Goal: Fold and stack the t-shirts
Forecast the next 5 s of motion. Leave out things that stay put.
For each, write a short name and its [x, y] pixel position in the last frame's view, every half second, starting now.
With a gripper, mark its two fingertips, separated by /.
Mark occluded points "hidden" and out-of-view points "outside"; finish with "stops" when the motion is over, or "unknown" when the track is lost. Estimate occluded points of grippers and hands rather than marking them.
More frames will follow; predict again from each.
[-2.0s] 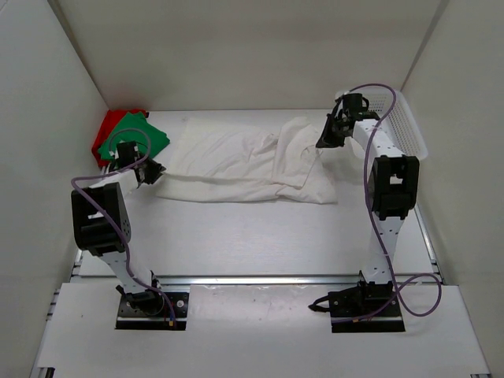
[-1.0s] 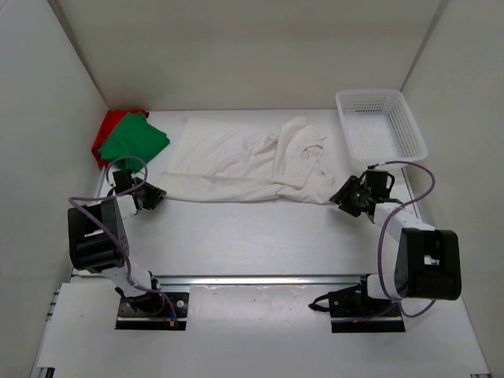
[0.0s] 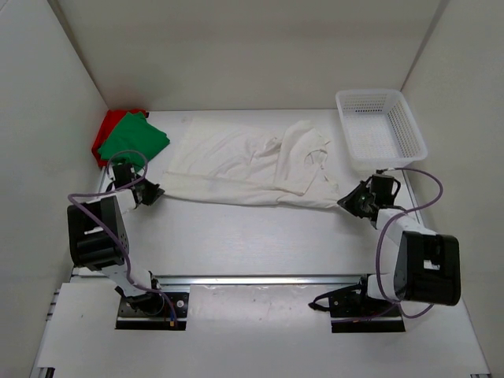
white t-shirt: [250, 166] [255, 188] [252, 193] [252, 198] stops
robot's left gripper: [161, 191]/[161, 191] [162, 216]/[162, 216] [154, 212]/[154, 212] [149, 220]/[159, 207] [186, 154]/[197, 145] [194, 157]/[202, 148] [171, 166]/[177, 156] [172, 162]/[178, 150] [196, 157]/[204, 147] [256, 186]/[271, 183] [266, 194]/[281, 193]
robot's right gripper: [340, 201]/[342, 203] [346, 221]/[347, 223] [355, 224]/[358, 226] [340, 215]/[343, 216] [308, 181]/[310, 182] [311, 162]/[320, 165] [326, 171]/[328, 172] [330, 168]/[338, 171] [327, 164]/[334, 166] [331, 164]/[340, 168] [331, 162]/[333, 163]

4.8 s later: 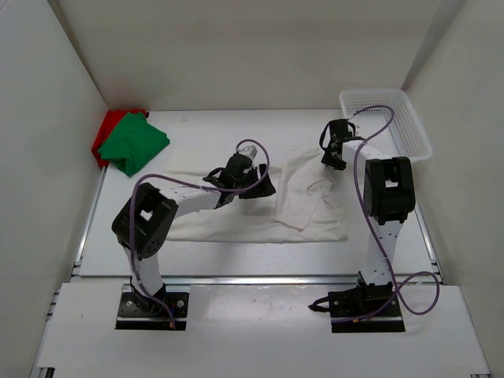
robot's left gripper: [259, 192]/[275, 191] [280, 186]/[287, 186] [280, 199]/[280, 199] [280, 205]/[280, 205] [278, 203]/[281, 203] [246, 184]/[250, 183] [217, 208]/[222, 206] [221, 208]/[226, 206] [222, 209]/[227, 207] [222, 210]/[227, 208] [220, 207]/[225, 205]
robot's right gripper: [329, 164]/[336, 167] [330, 159]/[332, 160] [323, 129]/[325, 130] [317, 108]/[319, 109] [312, 94]/[321, 98] [316, 140]/[318, 141] [307, 210]/[314, 213] [305, 222]/[312, 225] [300, 219]/[307, 222] [298, 198]/[300, 199] [277, 182]/[285, 182]

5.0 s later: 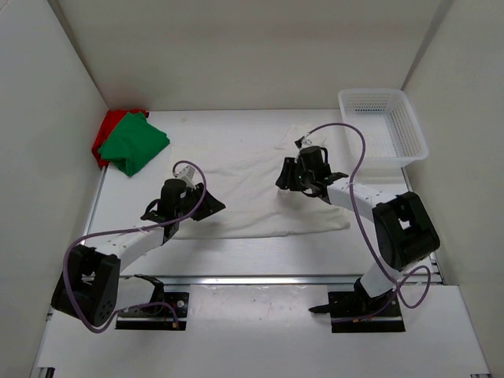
robot's left gripper: [219, 207]/[224, 205] [214, 216]/[219, 214] [207, 231]/[211, 227] [221, 211]/[227, 208] [214, 201]/[219, 197] [188, 151]/[193, 146] [174, 145]/[181, 141] [174, 149]/[179, 147] [178, 150]/[178, 150] [181, 146]/[181, 146] [181, 146]/[181, 146]
robot's right gripper: [278, 183]/[287, 183] [335, 217]/[337, 218] [341, 234]/[343, 235] [319, 220]/[321, 220] [321, 232]/[323, 232] [320, 218]/[322, 219] [306, 210]/[309, 211] [309, 206]/[311, 206] [316, 155]/[322, 158] [318, 123]/[327, 125] [315, 128]/[324, 130]

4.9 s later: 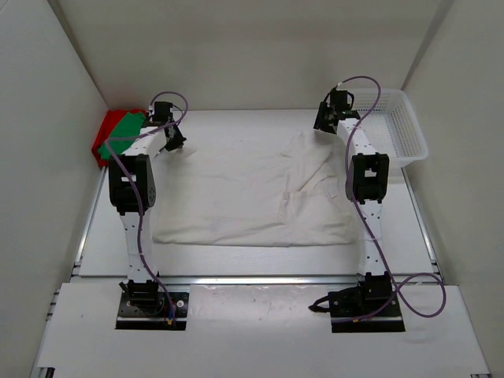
white t-shirt: [253, 198] [253, 197] [253, 197] [253, 196] [252, 194] [251, 198] [251, 205] [252, 211] stops
robot's left gripper: [181, 146]/[181, 146] [181, 145]/[181, 145] [182, 139]/[182, 139] [182, 139]/[182, 139] [178, 131]/[178, 131] [172, 144]/[172, 144] [169, 150]/[169, 150] [163, 167]/[163, 167] [162, 186]/[162, 186] [158, 173]/[162, 167] [219, 189]/[224, 187]
robot's right gripper: [316, 127]/[325, 130] [314, 129]/[322, 132] [316, 131]/[321, 134] [315, 129]/[317, 130] [319, 118]/[321, 118] [323, 156]/[325, 157] [332, 171]/[335, 172] [332, 204]/[334, 205] [332, 224]/[334, 225] [323, 212]/[325, 212] [300, 190]/[310, 192]

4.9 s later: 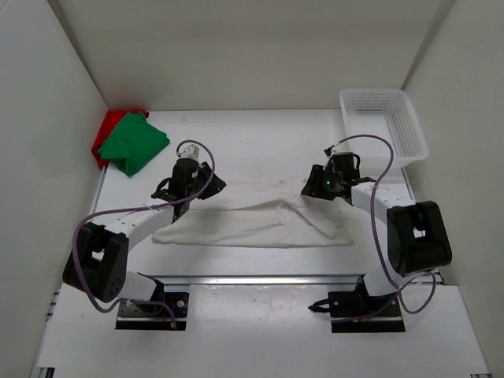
robot's left gripper: [219, 185]/[224, 183] [217, 192]/[221, 190] [216, 191]/[220, 189] [213, 185]/[217, 183] [207, 181]/[209, 178] [192, 179]/[194, 176] [184, 181]/[185, 178] [172, 181]/[173, 179] [166, 181]/[167, 179] [180, 163]/[181, 160] [207, 194]/[209, 192]
robot's right gripper: [302, 192]/[312, 194] [298, 192]/[301, 192] [294, 201]/[296, 201] [277, 220]/[282, 220] [325, 177]/[332, 180] [334, 176]/[342, 180] [335, 175]/[339, 178] [343, 178]/[344, 179] [349, 183]/[351, 185] [350, 171]/[358, 176] [313, 212]/[315, 213]

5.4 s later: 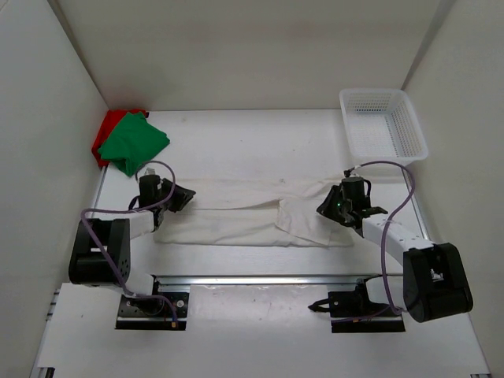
white t-shirt: [255, 212] [246, 189] [239, 172] [239, 172] [249, 182] [259, 193] [259, 192] [259, 186] [259, 181] [258, 186] [257, 193]
robot's left gripper: [192, 195]/[194, 192] [218, 174]/[221, 171] [205, 182]/[220, 173] [213, 191]/[215, 189] [216, 189]/[219, 188] [214, 197]/[222, 195] [210, 208]/[218, 206] [202, 219]/[212, 215] [202, 229]/[212, 225] [216, 238]/[216, 238] [216, 260]/[222, 259]
robot's right gripper: [317, 209]/[320, 211] [288, 182]/[290, 182] [274, 145]/[279, 146] [250, 202]/[259, 203] [257, 195]/[259, 196] [297, 184]/[310, 189] [310, 154]/[320, 158] [282, 131]/[295, 134] [299, 120]/[314, 121] [295, 243]/[308, 246] [288, 255]/[299, 258]

